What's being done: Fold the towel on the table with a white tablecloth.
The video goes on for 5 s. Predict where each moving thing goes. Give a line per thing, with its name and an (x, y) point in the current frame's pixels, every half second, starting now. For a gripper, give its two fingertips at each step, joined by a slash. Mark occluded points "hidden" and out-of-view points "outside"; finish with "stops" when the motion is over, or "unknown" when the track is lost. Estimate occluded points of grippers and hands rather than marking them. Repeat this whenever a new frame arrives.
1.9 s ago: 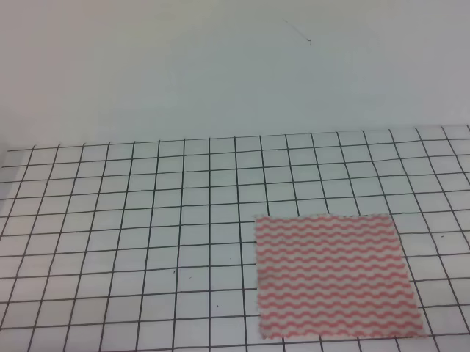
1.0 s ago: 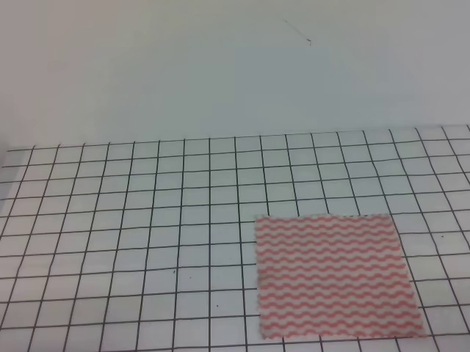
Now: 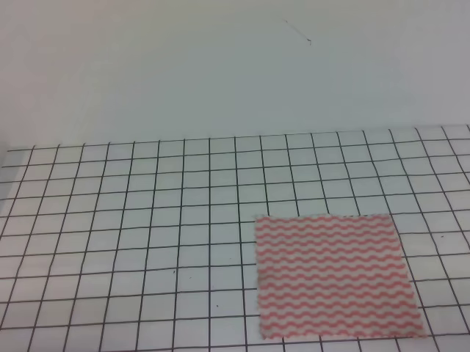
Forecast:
left gripper: outside outside (21, 314)/(24, 322) (37, 319)/(40, 328) (55, 326)/(57, 334) (67, 338)/(68, 346) (69, 340)/(69, 348) (86, 307)/(87, 318) (108, 267)/(110, 280) (161, 264)/(163, 280) (224, 286)/(225, 301)
right gripper: outside outside outside outside outside outside outside outside outside (462, 269)/(465, 285) (452, 277)/(456, 292)

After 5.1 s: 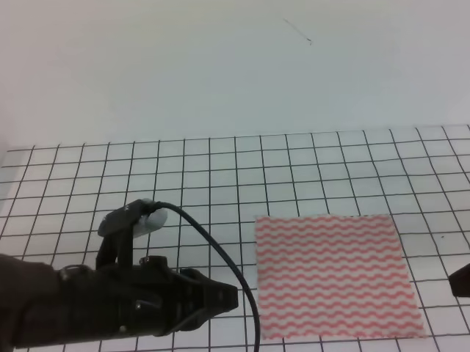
left gripper: (236, 290)/(237, 304) (239, 281)/(240, 296) (237, 277)/(238, 291) (238, 283)/(239, 297) (238, 284)/(239, 298) (238, 284)/(239, 299) (251, 302)/(234, 317) (264, 312)/(242, 327) (271, 314)/(250, 328) (266, 317)/(253, 326) (273, 312)/(266, 320)
right gripper: (449, 279)/(454, 294) (427, 295)/(431, 310) (409, 316)/(413, 329) (404, 322)/(408, 334) (404, 324)/(408, 336) (405, 325)/(410, 338) (407, 288)/(413, 308) (415, 273)/(420, 288) (410, 274)/(414, 287) stops

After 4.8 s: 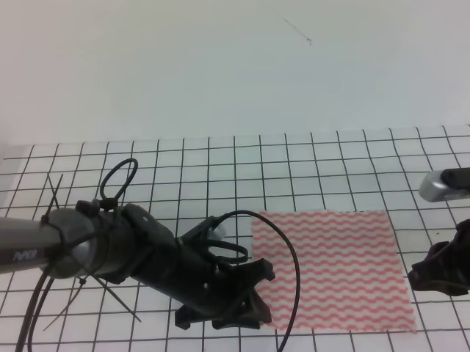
pink wavy-striped towel: (328, 271) (330, 270) (332, 260) (330, 252) (329, 245) (318, 236) (313, 233) (312, 234) (310, 235) (311, 239) (312, 243)
left gripper: (269, 319)/(259, 326) (278, 302)/(275, 311) (265, 273)/(263, 280) (268, 248)/(266, 256) (270, 224)/(268, 231) (260, 208)/(258, 215) (265, 198)/(263, 206) (268, 179)/(266, 189) (258, 156)/(255, 167) (239, 146)/(236, 156) (220, 135)/(217, 145)
right gripper: (409, 275)/(413, 288) (410, 277)/(415, 290) (410, 279)/(416, 292) (402, 268)/(409, 280) (394, 258)/(401, 269) (389, 245)/(395, 256) (386, 240)/(393, 251) (366, 233)/(373, 243) (337, 225)/(343, 234) (320, 243)/(328, 251) (304, 261)/(312, 267)

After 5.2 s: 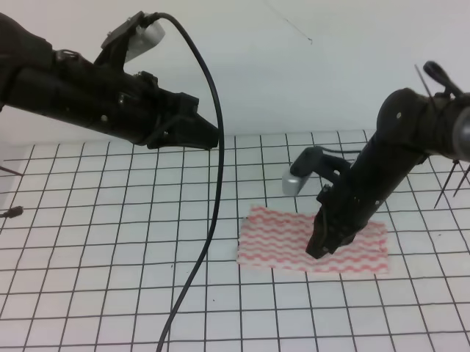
pink wavy-striped towel: (312, 243) (312, 243) (344, 232) (344, 236) (343, 239) (343, 239) (343, 239) (343, 239) (344, 238) (341, 232) (343, 231)
left gripper: (220, 134)/(217, 144) (214, 136)/(212, 148) (213, 134)/(211, 147) (212, 131)/(210, 142) (209, 127)/(208, 139) (169, 134)/(167, 146) (160, 138)/(158, 149) stops
right gripper: (308, 252)/(316, 257) (331, 241)/(340, 247) (343, 226)/(352, 232) (309, 243)/(319, 250) (295, 236)/(313, 248) (293, 223)/(322, 239) (284, 222)/(314, 234) (284, 226)/(312, 239) (286, 231)/(312, 245) (287, 215)/(313, 232) (289, 216)/(313, 233)

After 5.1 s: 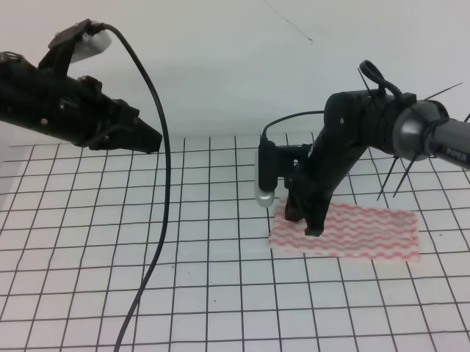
right gripper: (290, 219)/(313, 235) (285, 217)/(305, 231) (279, 217)/(299, 229) (278, 218)/(298, 232) (283, 208)/(303, 226) (286, 204)/(305, 220) (284, 214)/(301, 223) (280, 216)/(295, 226) (281, 205)/(295, 216) (284, 192)/(296, 205) (287, 179)/(297, 194)

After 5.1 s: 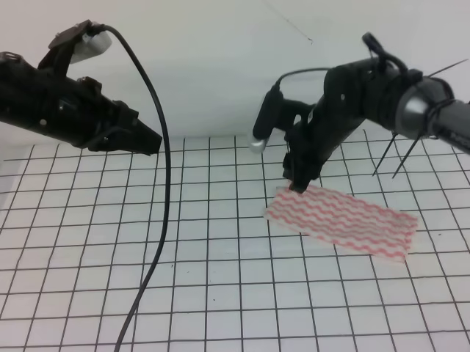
pink wavy-striped towel: (342, 222) (344, 224) (347, 228) (347, 230) (347, 231) (347, 231) (347, 231) (347, 230) (345, 227) (347, 226) (345, 221)
right gripper: (287, 177)/(297, 192) (290, 204)/(304, 214) (300, 245)/(320, 246) (295, 249)/(318, 248) (292, 241)/(316, 241) (294, 225)/(313, 231) (296, 221)/(310, 229) (297, 220)/(312, 229) (299, 208)/(314, 219) (304, 204)/(316, 217) (301, 199)/(310, 213)

